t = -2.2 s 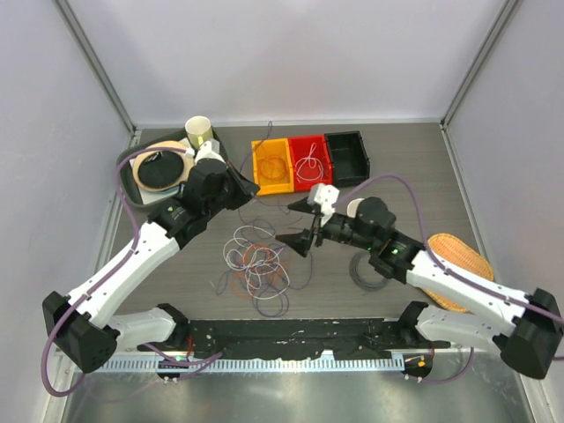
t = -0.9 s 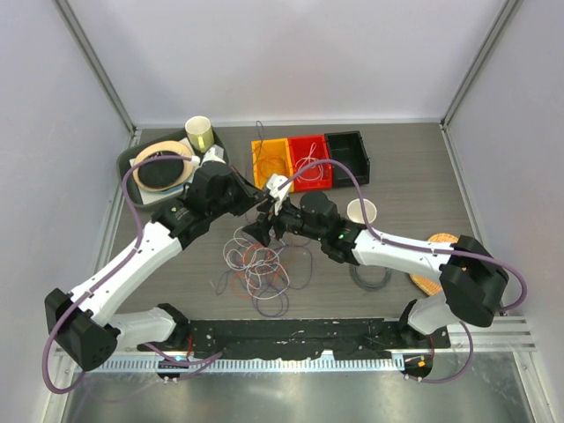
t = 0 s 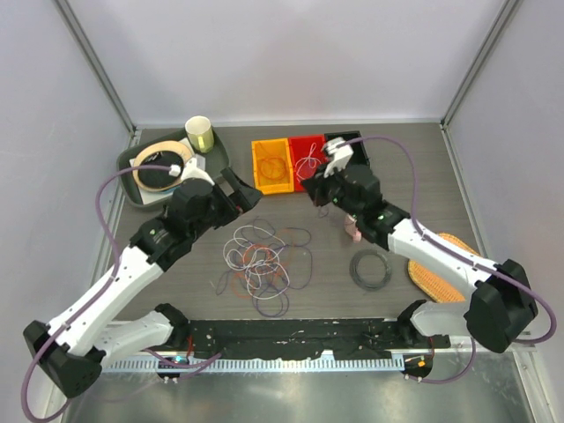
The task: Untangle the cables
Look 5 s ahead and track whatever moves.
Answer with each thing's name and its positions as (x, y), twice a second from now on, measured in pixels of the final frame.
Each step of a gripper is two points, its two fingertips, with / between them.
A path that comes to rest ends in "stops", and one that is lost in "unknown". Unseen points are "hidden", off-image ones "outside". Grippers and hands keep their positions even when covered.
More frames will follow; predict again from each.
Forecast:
short purple cable: (324, 197) (343, 175) (347, 162) (346, 153) (351, 153) (351, 162) (349, 163) stops
orange cable: (259, 266) (259, 266) (259, 266) (259, 266) (259, 266) (259, 266) (259, 266) (259, 266) (259, 266) (259, 266) (261, 232)
robot's left gripper: (236, 208)/(260, 193) (207, 235)/(234, 221) (199, 234)/(226, 219) (196, 234)/(224, 219) (191, 234)/(219, 218) (192, 235)/(220, 221) (192, 236)/(220, 221) (196, 239)/(225, 225) (206, 247)/(234, 234) (219, 265)/(245, 253) (207, 273)/(231, 258)
robot's right gripper: (302, 182)/(302, 182) (326, 150)/(326, 150) (325, 144)/(326, 144) (323, 132)/(324, 133) (336, 129)/(337, 129) (337, 146)/(337, 146) (332, 153)/(341, 154) (331, 132)/(351, 131) (315, 182)/(344, 176) (271, 270)/(284, 242) (256, 239)/(256, 239)

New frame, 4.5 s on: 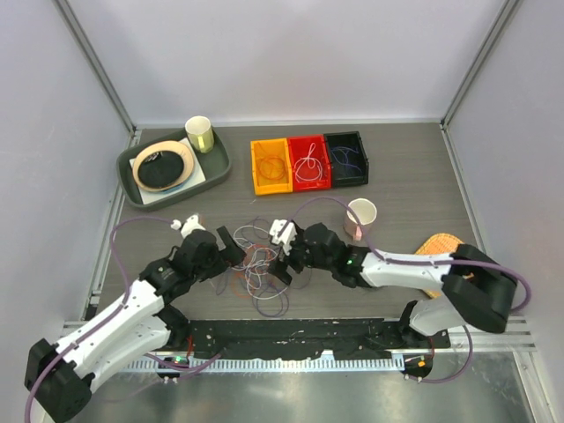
orange cable: (259, 266) (262, 229) (268, 200) (286, 208) (290, 209) (280, 186) (249, 125) (249, 113) (243, 140) (247, 172) (256, 198)
white cable: (256, 260) (255, 256) (255, 253) (259, 255) (257, 259) (256, 256) (254, 248) (252, 244) (253, 245) (268, 256) (283, 269)
long purple cable: (268, 269) (264, 259) (263, 252) (270, 259) (268, 260) (268, 257) (267, 247) (271, 241) (273, 244) (286, 251) (298, 266)
robot's left gripper: (218, 266)/(243, 252) (206, 273)/(231, 258) (216, 264)/(240, 251) (259, 239)/(280, 242) (286, 221)/(304, 236) (280, 202)/(281, 202) (250, 135)/(251, 135) (254, 119)/(254, 119) (241, 140)/(242, 140) (237, 181)/(237, 181) (238, 195)/(238, 194)
robot's right gripper: (268, 269)/(280, 241) (255, 235)/(255, 234) (277, 162)/(278, 162) (299, 165)/(300, 165) (308, 166)/(308, 165) (316, 164)/(317, 164) (299, 197)/(331, 171) (257, 225)/(276, 192) (258, 207)/(258, 207) (279, 152)/(280, 152) (269, 158)/(270, 157)

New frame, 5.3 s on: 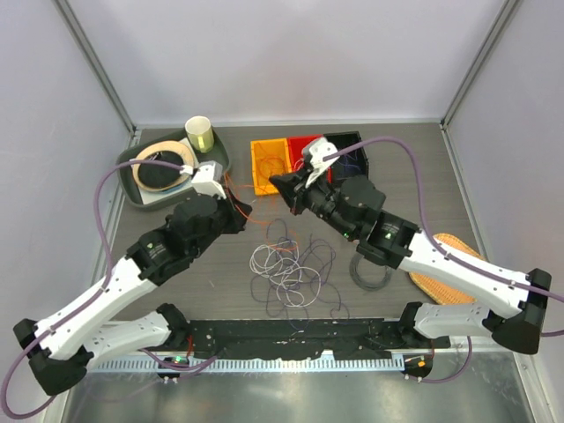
orange cable: (260, 211) (267, 244) (267, 256) (263, 265) (261, 268) (253, 272) (254, 257) (260, 232) (253, 185) (260, 156) (269, 153)
robot's left gripper: (249, 207)/(250, 206) (255, 233)/(265, 232) (243, 245)/(270, 243) (249, 252)/(278, 253) (247, 266)/(264, 265) (253, 273)/(253, 273) (246, 247)/(246, 247) (246, 214)/(247, 214) (244, 160)/(244, 160) (242, 132)/(242, 132) (255, 127)/(256, 127)
robot's right gripper: (272, 177)/(272, 176) (274, 209)/(274, 209) (279, 217)/(279, 217) (277, 220)/(278, 219) (274, 222)/(274, 222) (274, 225)/(275, 225) (273, 233)/(292, 225) (301, 228)/(327, 221) (326, 222)/(353, 221) (345, 217)/(371, 220) (351, 216)/(377, 221)

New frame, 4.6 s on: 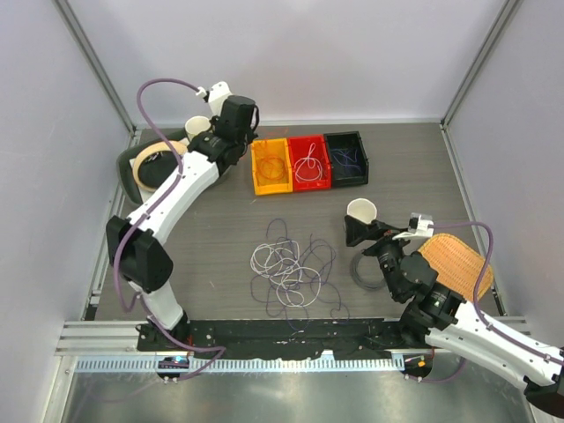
orange cable: (264, 150) (271, 154) (270, 161) (270, 163) stops
robot's left gripper: (242, 131)/(243, 131) (260, 130)/(261, 130) (264, 140)/(264, 140) (257, 150)/(257, 150) (265, 154)/(265, 154) (264, 165)/(265, 164) (264, 166)/(266, 164) (263, 156)/(273, 149) (256, 154)/(275, 141) (277, 132)/(305, 123) (279, 142)/(299, 138)

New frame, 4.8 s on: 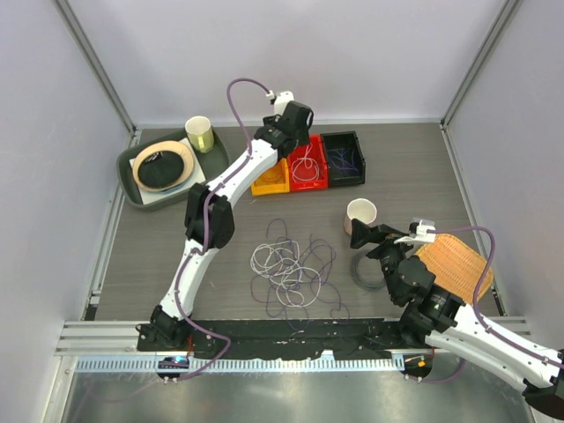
robot's left gripper: (279, 141)/(300, 137) (282, 147)/(297, 145) (282, 147)/(284, 147) (271, 153)/(272, 153) (271, 166)/(271, 166) (267, 162)/(276, 160) (257, 144)/(285, 136) (236, 156)/(269, 148) (217, 242)/(246, 234) (218, 243)/(245, 233) (221, 246)/(248, 237)
robot's right gripper: (354, 220)/(381, 225) (354, 221)/(382, 226) (355, 221)/(382, 226) (355, 221)/(382, 226) (354, 222)/(382, 227) (354, 222)/(382, 227) (353, 222)/(382, 227) (341, 226)/(371, 226) (293, 239)/(321, 225) (308, 253)/(331, 235) (322, 253)/(338, 241)

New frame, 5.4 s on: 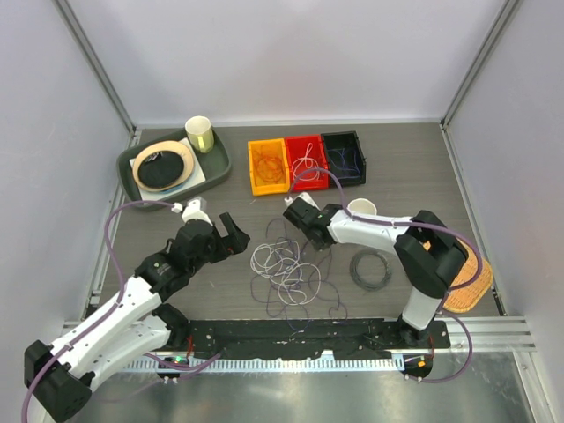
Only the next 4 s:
white cable: (284, 269) (289, 252) (295, 240) stops
long purple cable: (298, 278) (299, 248) (300, 223) (292, 227) stops
robot's left gripper: (221, 246)/(247, 236) (226, 244)/(252, 236) (236, 245)/(260, 239) (269, 233)/(286, 236) (281, 217)/(294, 221) (259, 224)/(275, 233) (274, 228)/(290, 236) (282, 212)/(296, 218) (289, 206)/(289, 206)
robot's right gripper: (328, 241)/(328, 240) (315, 176)/(315, 176) (304, 152)/(305, 152) (286, 170)/(286, 169) (283, 175)/(283, 175) (288, 173)/(288, 173) (286, 176)/(286, 175) (285, 178)/(285, 177) (295, 175)/(296, 174)

